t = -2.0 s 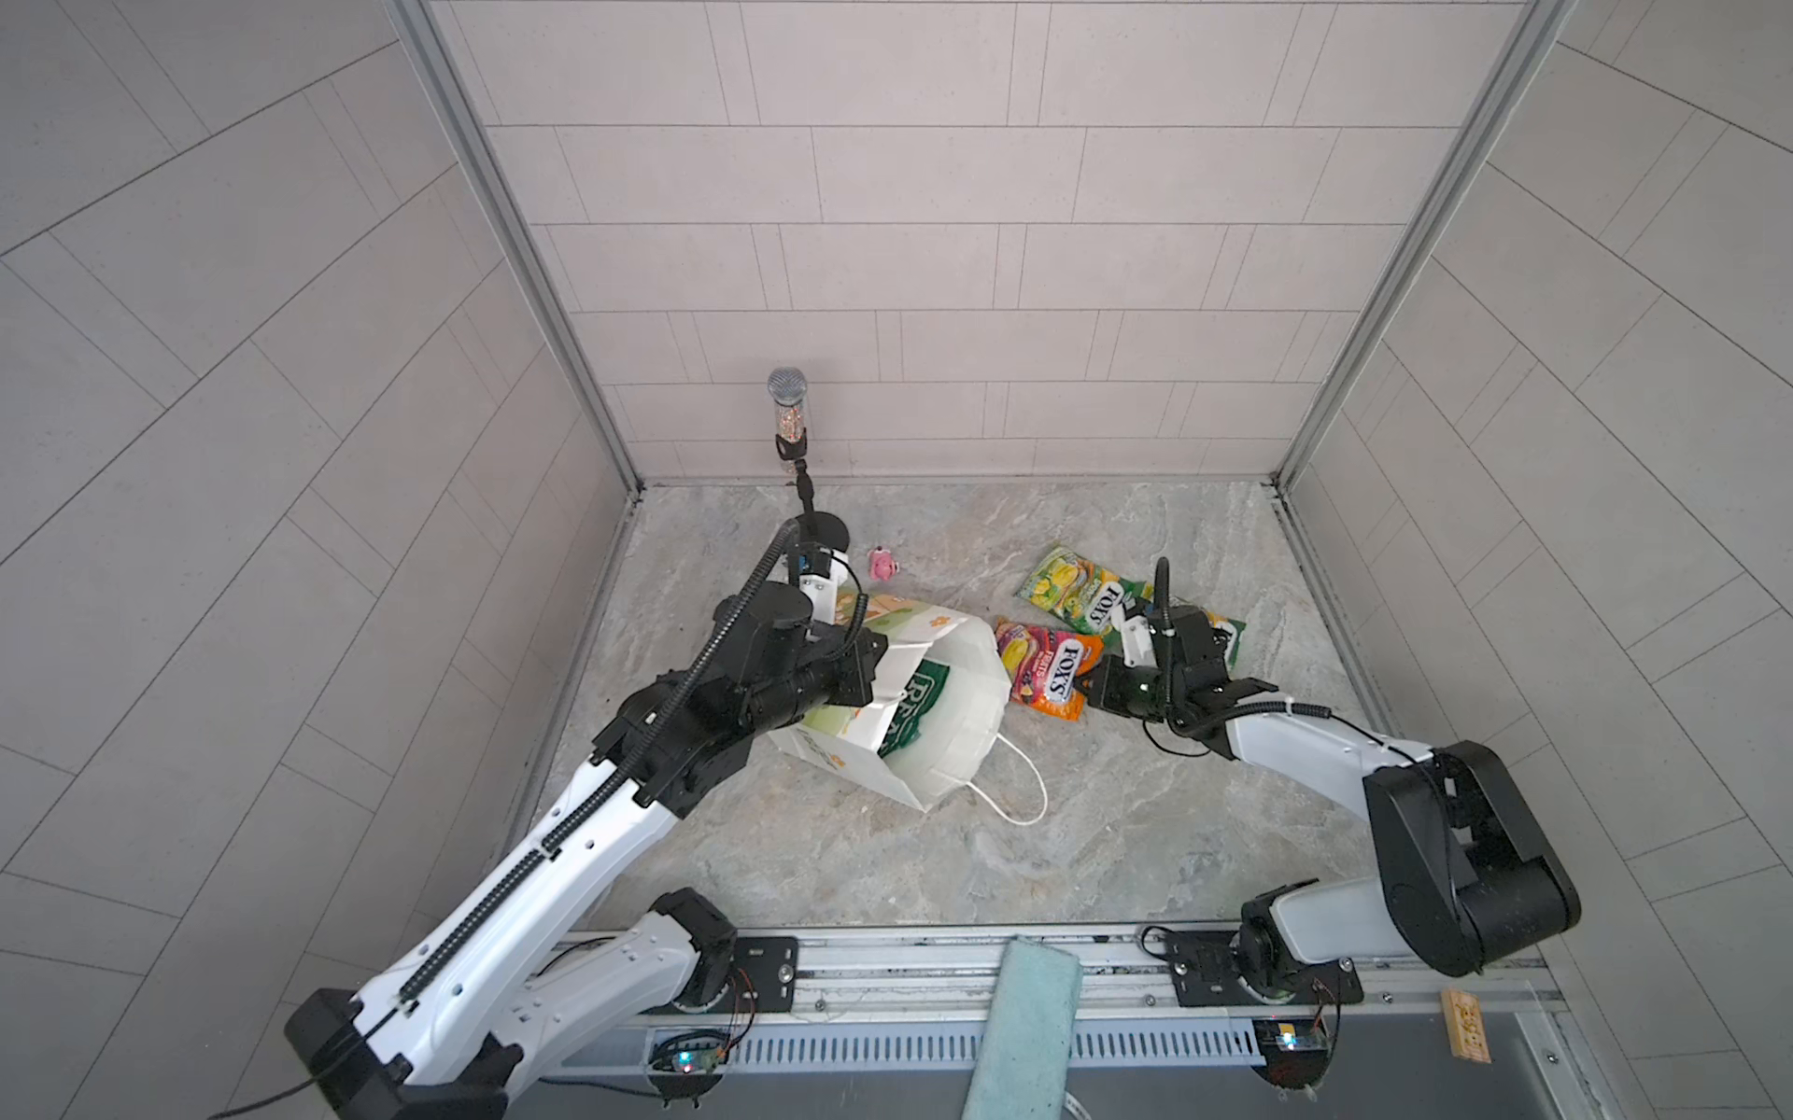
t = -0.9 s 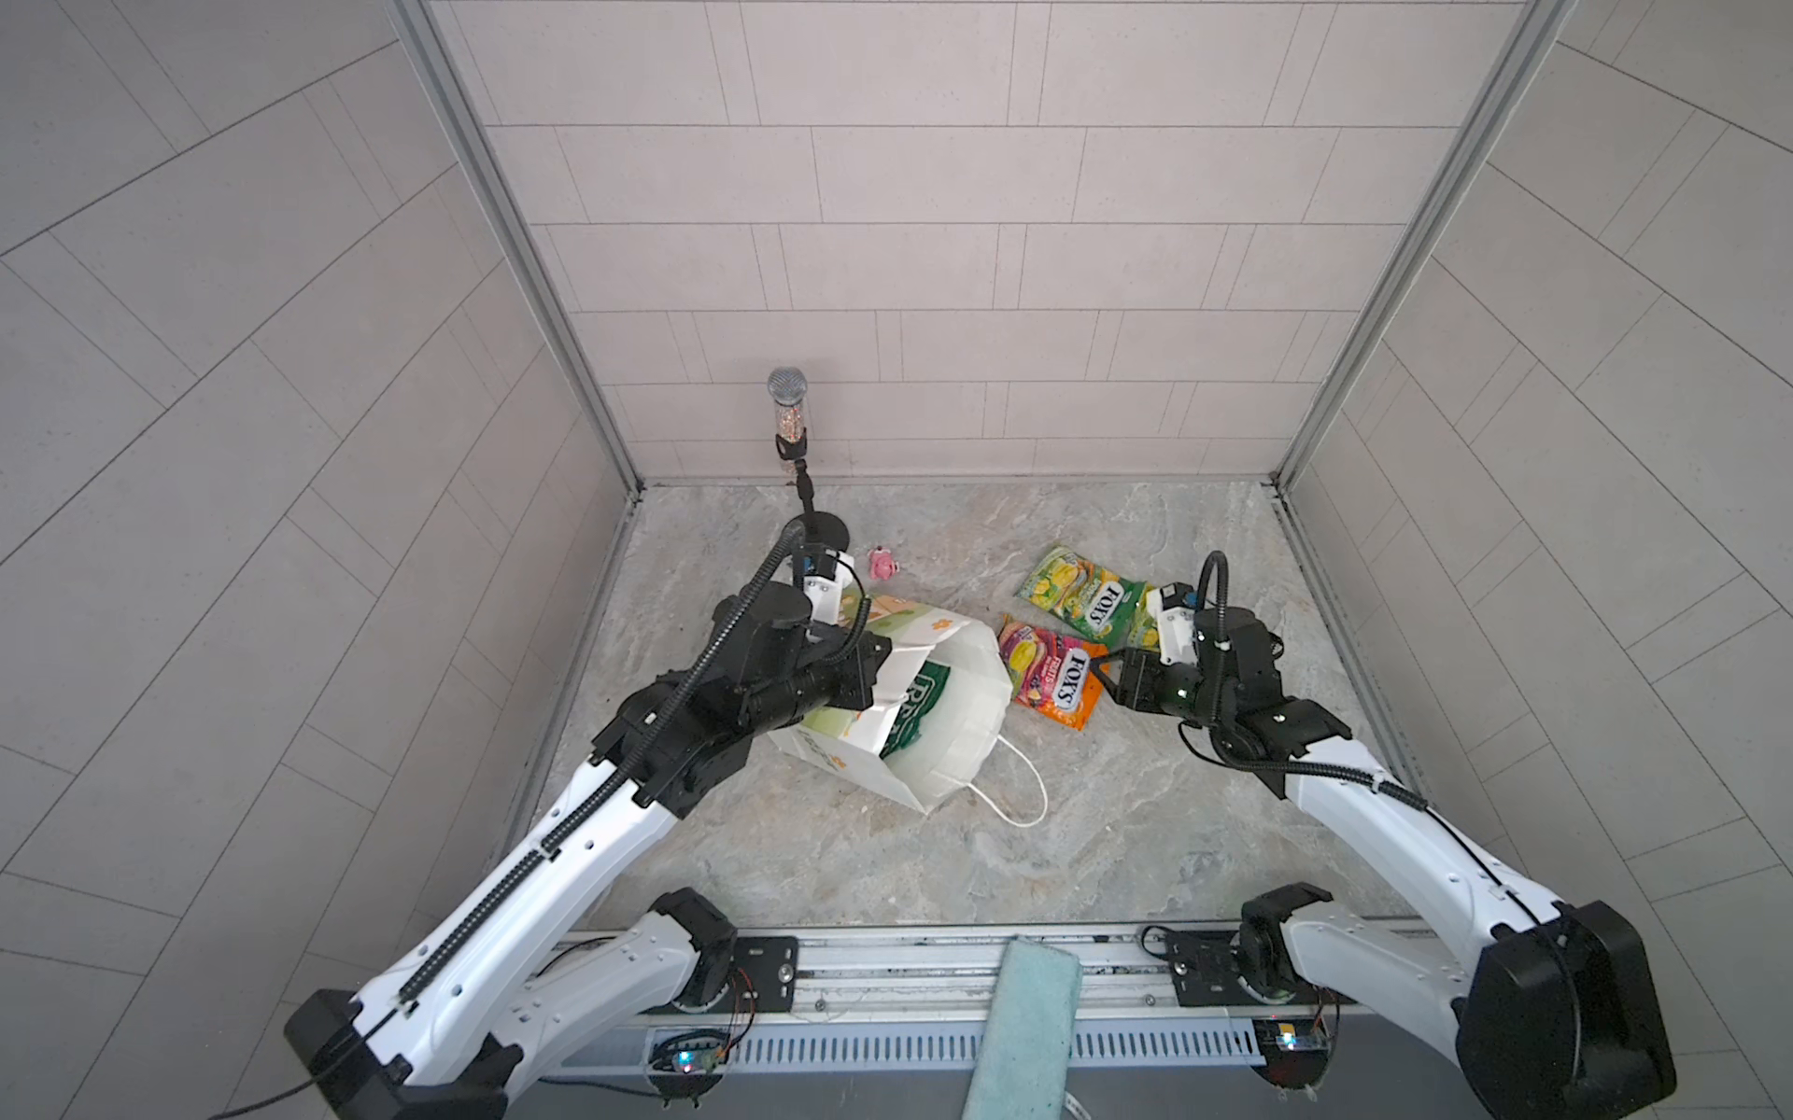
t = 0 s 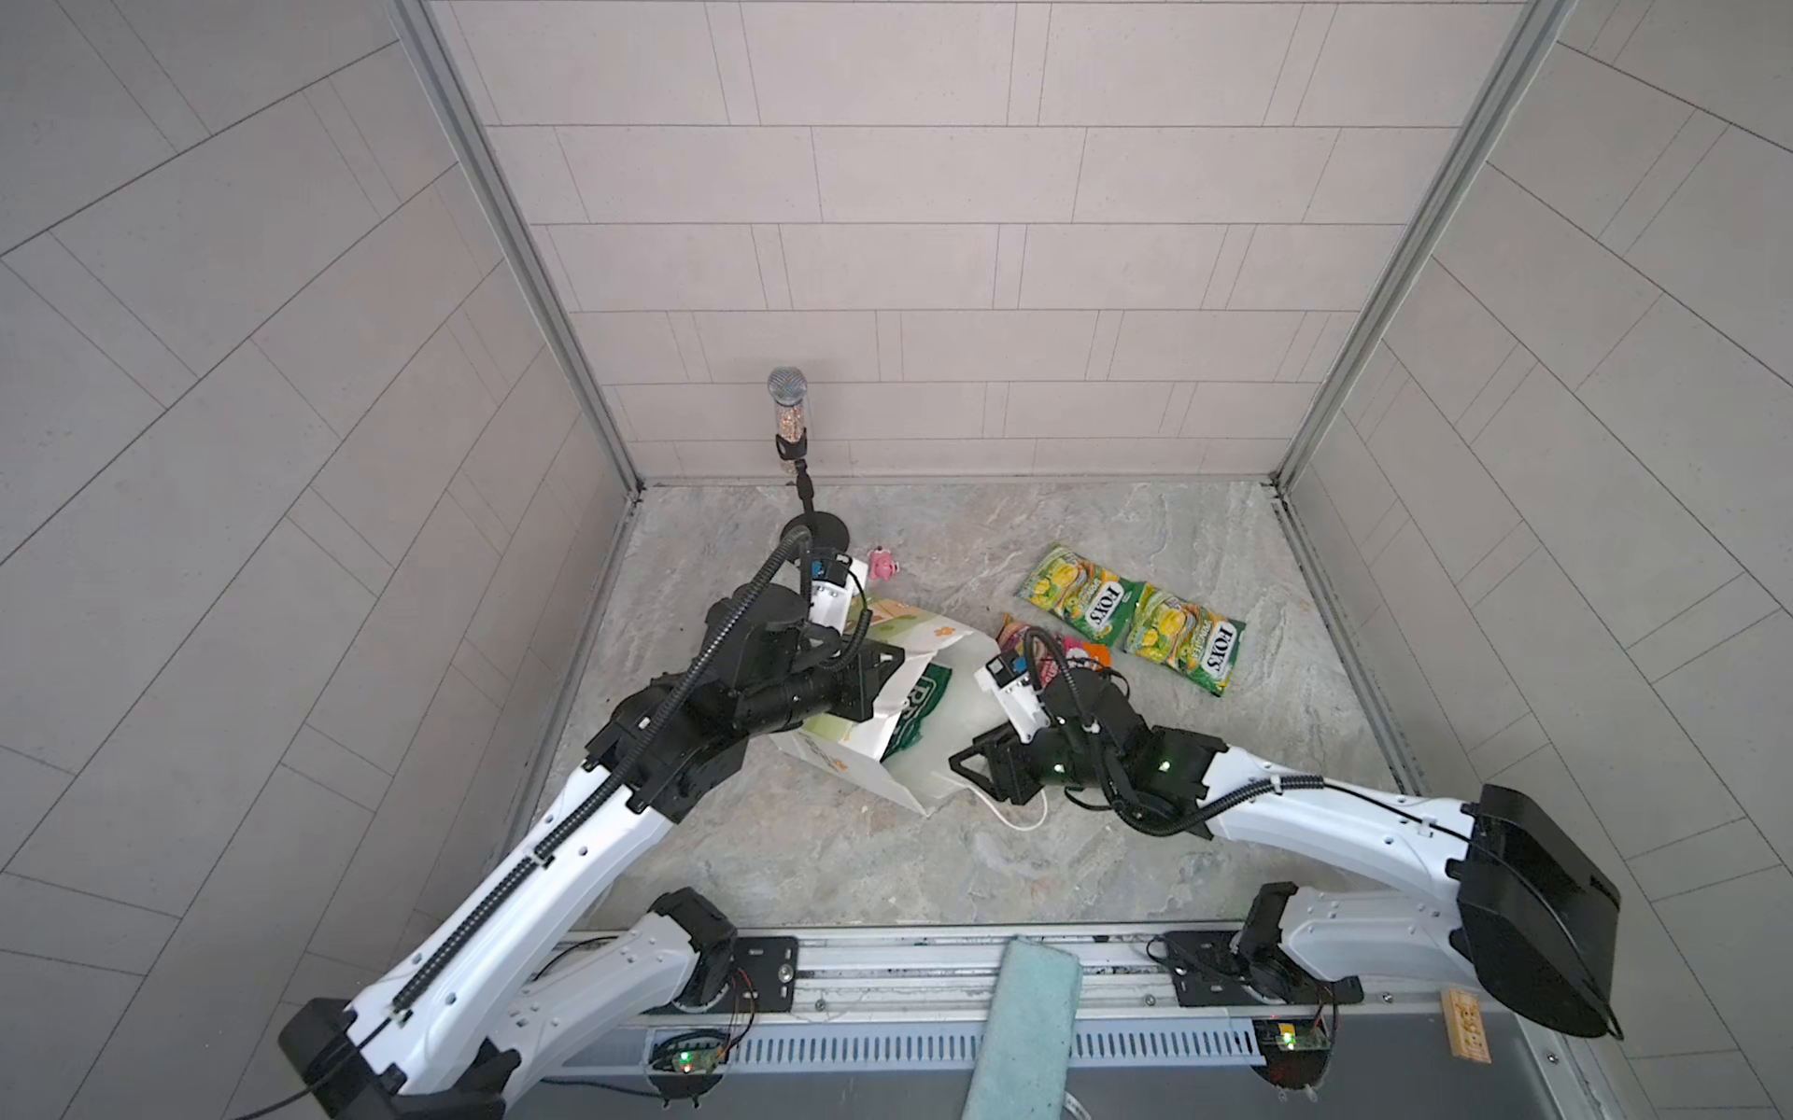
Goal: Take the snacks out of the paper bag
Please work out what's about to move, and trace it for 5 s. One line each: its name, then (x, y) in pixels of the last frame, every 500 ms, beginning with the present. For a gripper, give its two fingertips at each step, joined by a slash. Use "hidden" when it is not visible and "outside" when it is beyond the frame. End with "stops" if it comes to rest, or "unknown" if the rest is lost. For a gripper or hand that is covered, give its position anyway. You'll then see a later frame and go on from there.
white paper bag: (908, 703) (905, 706) (899, 717) (896, 722) (896, 722) (894, 720) (891, 716) (880, 711) stops
right gripper: (986, 790)/(950, 762) (933, 829)/(899, 792) (908, 823)/(883, 781) (905, 787)/(891, 748) (891, 776)/(883, 736) (874, 764)/(869, 725) (869, 760)/(863, 722) (857, 754)/(852, 720) (841, 745)/(838, 722) (866, 726)/(866, 718) (892, 718)/(892, 710)

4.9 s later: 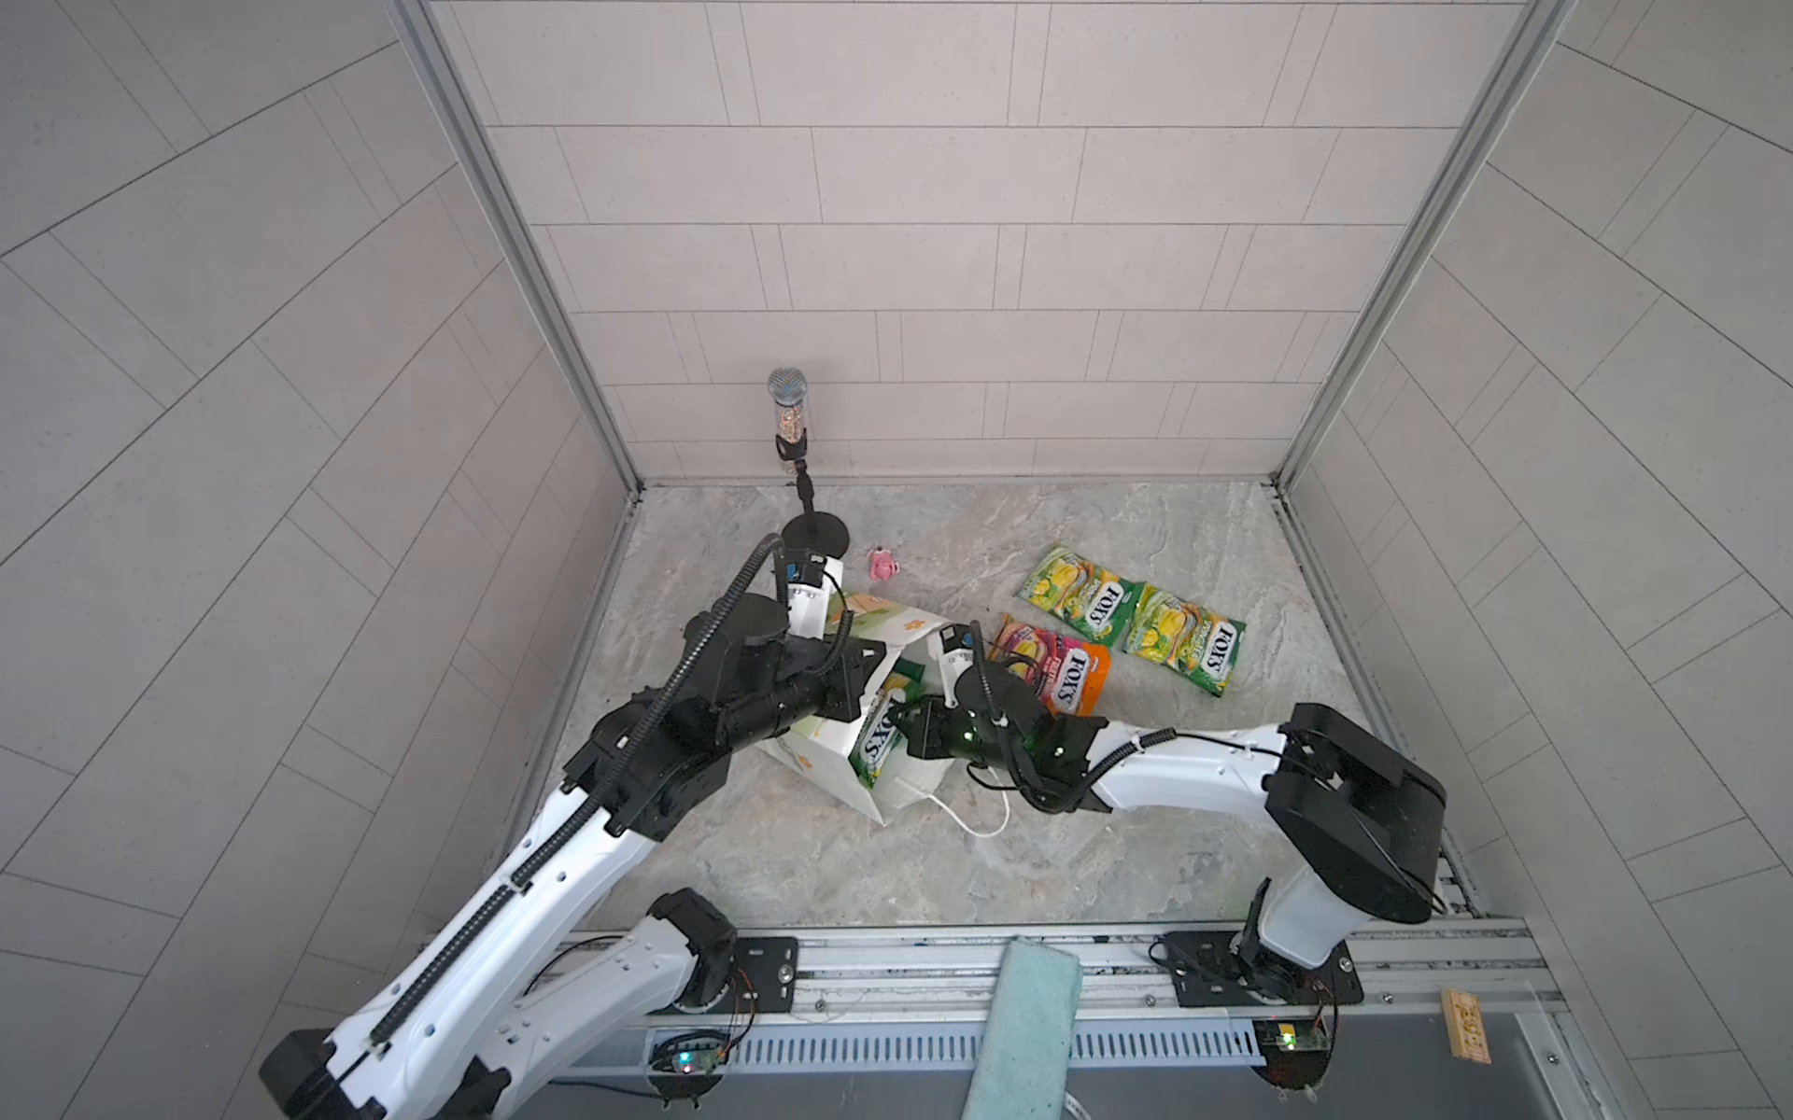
green and yellow Fox's candy packet: (880, 722) (890, 718) (905, 712) (972, 676) (1083, 658) (1152, 666) (1146, 680) (1141, 694) (1137, 710) stops
right gripper: (888, 720)/(888, 711) (908, 712)/(908, 703) (928, 700)/(928, 692) (995, 671)/(996, 662) (1095, 661)/(1098, 652) (1158, 671)/(1161, 663) (1161, 683)/(1164, 675) (1164, 696)/(1167, 687) (1167, 706)/(1169, 697) (1168, 714)/(1171, 695) (1121, 730)/(1108, 701)

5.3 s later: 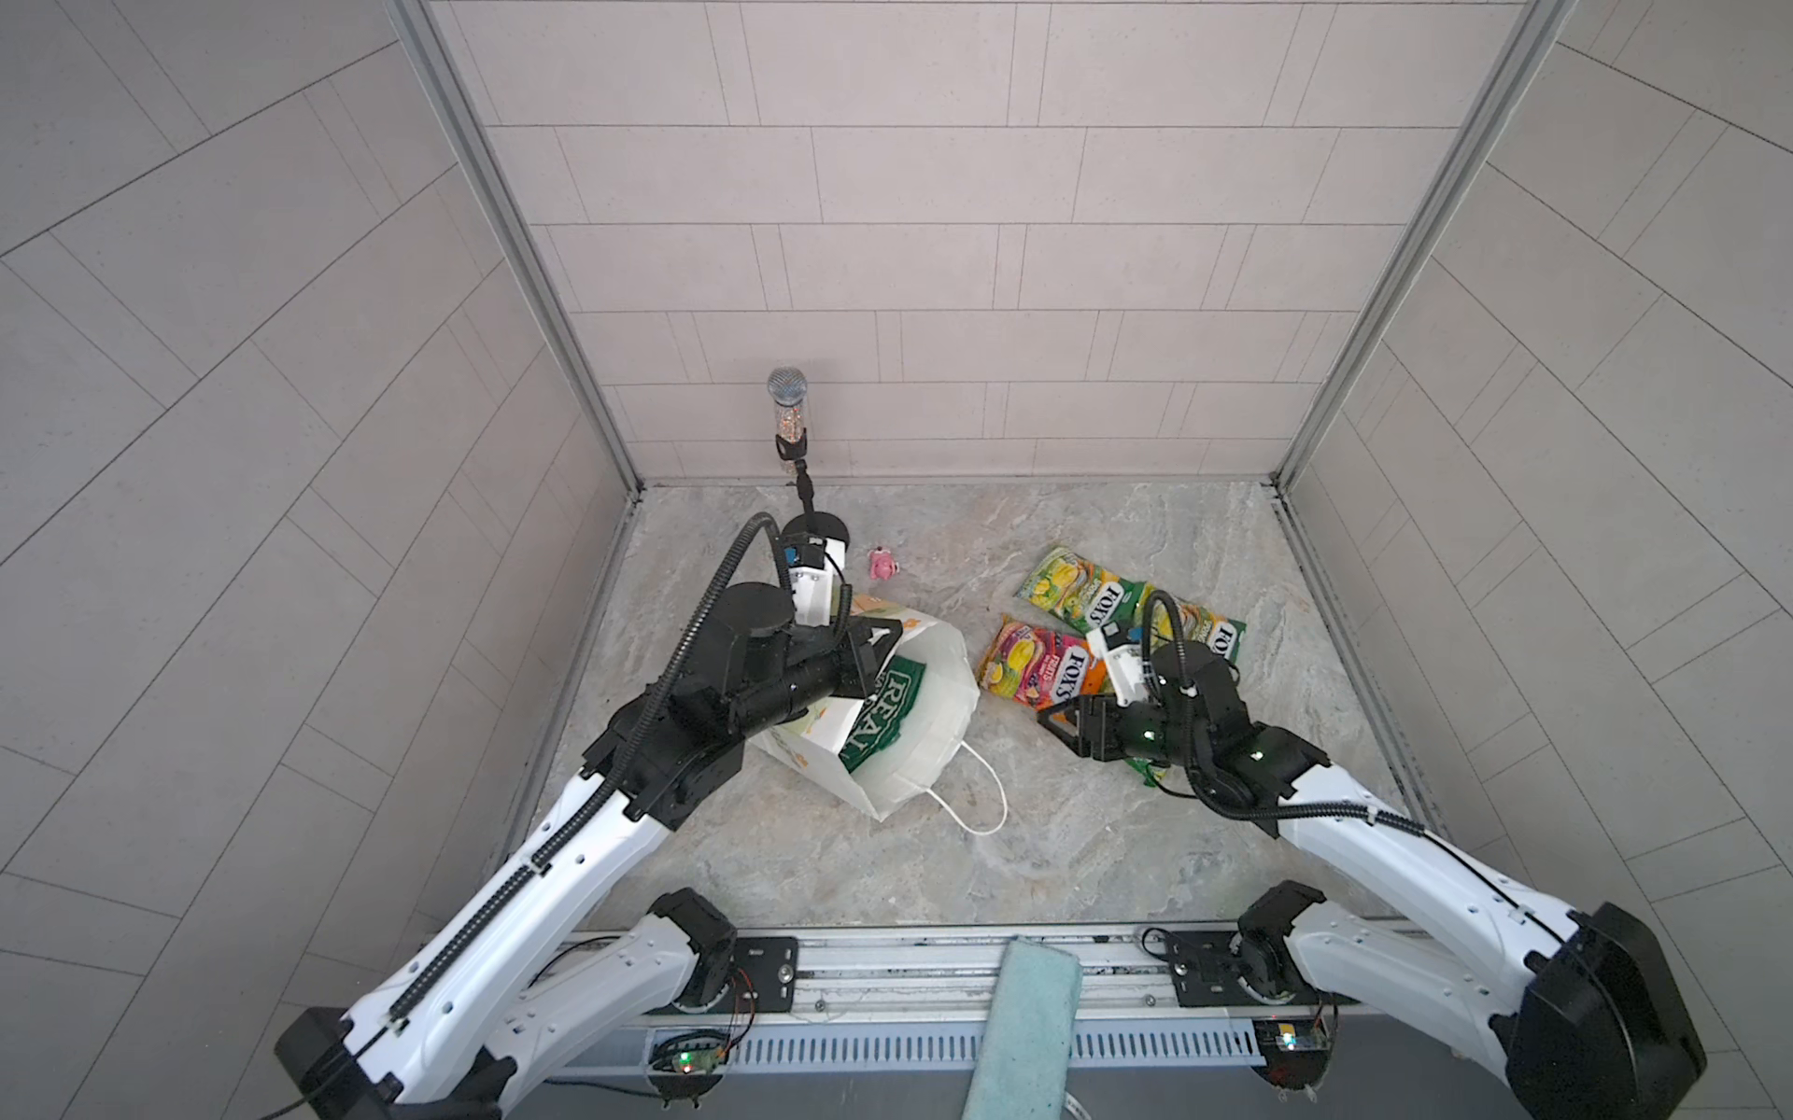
white paper bag: (874, 706) (871, 708) (871, 708) (869, 706) (865, 699) (864, 696) (871, 689) (880, 679) (880, 676) (874, 668) (866, 658)
dark green Real crisps bag: (866, 708) (863, 708) (863, 708) (863, 708) (863, 705) (865, 702) (873, 696) (881, 686) (884, 668) (892, 634) (902, 594)
left gripper: (905, 627)/(902, 619) (910, 625)/(907, 616) (910, 622)/(908, 613) (908, 614)/(905, 605) (908, 594)/(905, 586) (904, 586)/(902, 578) (888, 592)/(885, 584) (871, 598)/(868, 589) (851, 601)/(848, 593) (834, 606)/(831, 597) (818, 610)/(815, 602)
right gripper: (1067, 745)/(1037, 714) (949, 761)/(918, 735) (910, 778)/(880, 748) (889, 755)/(877, 719) (867, 733)/(865, 708) (869, 717)/(869, 707) (892, 703)/(892, 694) (892, 673)/(892, 664) (889, 641)/(889, 633) (894, 596)/(895, 588) (902, 546)/(905, 538)

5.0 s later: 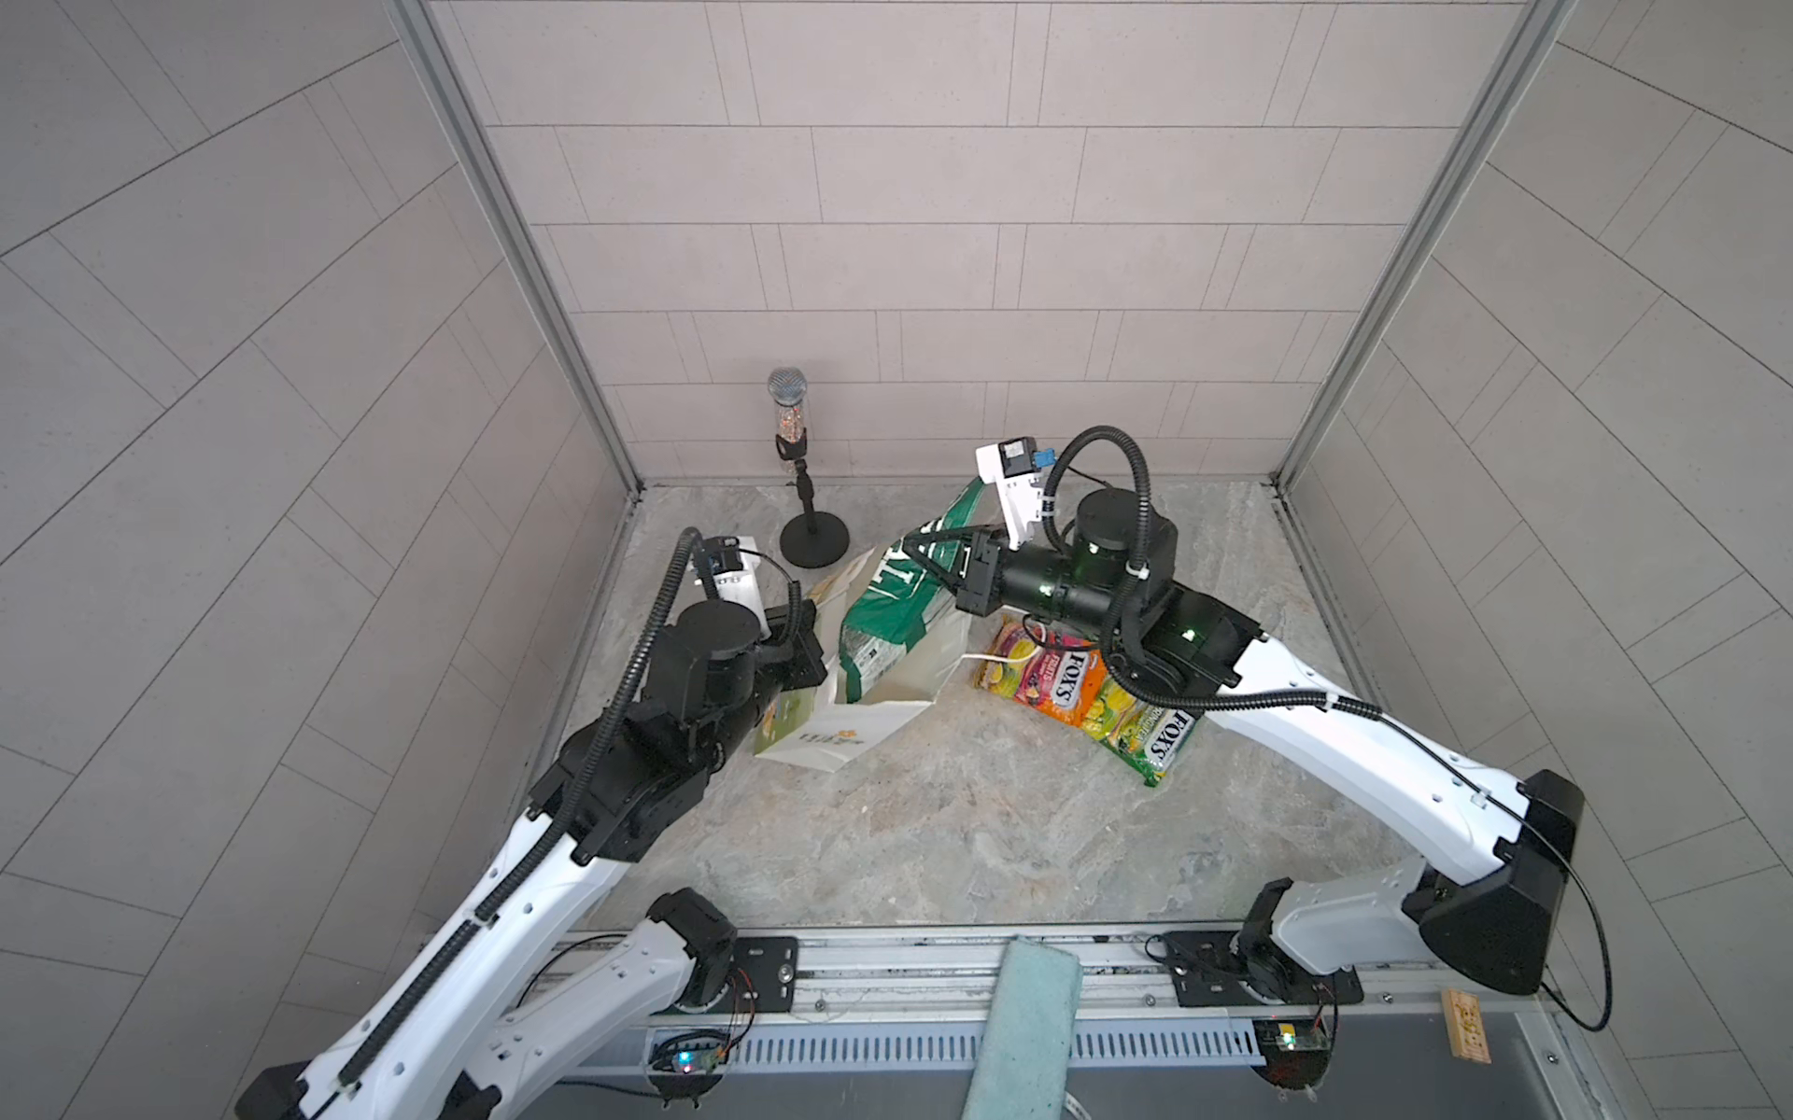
dark green Real crisps bag: (902, 594) (968, 517) (1064, 544) (1130, 584) (1062, 645) (995, 707) (956, 735) (973, 752) (995, 774) (1009, 792) (1019, 800)
left gripper: (818, 610)/(815, 602) (821, 610)/(818, 602) (815, 604)/(812, 596) (808, 598)/(805, 589) (800, 591)/(798, 583) (793, 585)/(790, 576) (790, 582)/(787, 574) (793, 580)/(790, 571) (797, 576)/(794, 568) (802, 575)/(799, 566) (813, 567)/(811, 559)
right gripper: (902, 546)/(905, 538) (973, 465)/(976, 456) (1079, 495)/(1082, 487) (1150, 540)/(1152, 531) (1070, 606)/(1073, 598) (990, 672)/(993, 664) (952, 714)/(953, 706) (990, 745)/(993, 737) (1036, 779)/(1038, 770) (1059, 795)/(1060, 785) (1088, 808)/(1081, 776)

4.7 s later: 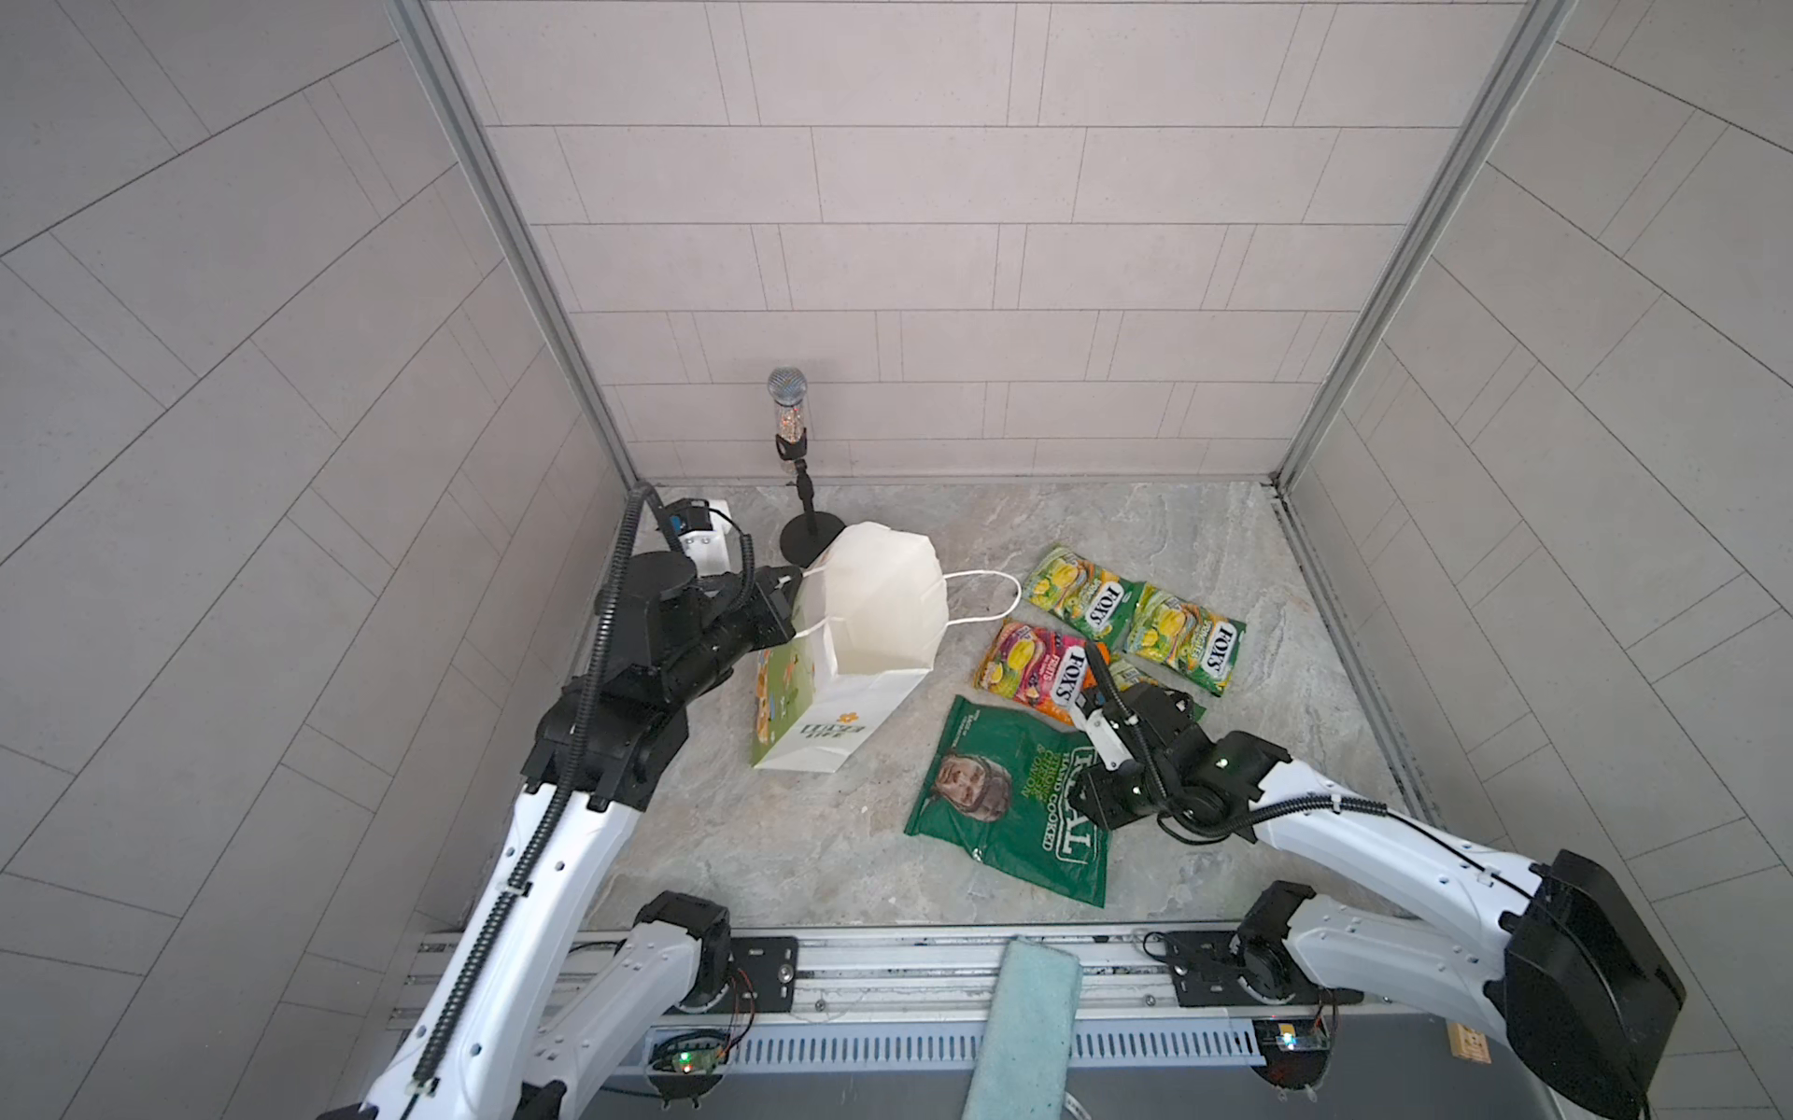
white paper bag: (849, 647) (862, 647) (914, 634) (943, 622) (930, 616) stops
left gripper: (804, 574)/(801, 566) (824, 560)/(821, 551) (889, 530)/(886, 521) (897, 516)/(894, 508) (854, 515)/(851, 505) (802, 525)/(805, 498) (756, 558)/(750, 514) (735, 616)/(709, 570) (731, 662)/(692, 615) (741, 670)/(689, 633) (754, 659)/(694, 640)
right gripper: (1067, 801)/(1067, 790) (1100, 806)/(1089, 769) (1117, 797)/(1103, 761) (1121, 795)/(1107, 759) (1121, 795)/(1107, 759) (1126, 793)/(1112, 755) (1160, 762)/(1160, 718) (1206, 709)/(1249, 689) (1215, 672)/(1279, 667) (1206, 655)/(1273, 654) (1190, 648)/(1259, 647)

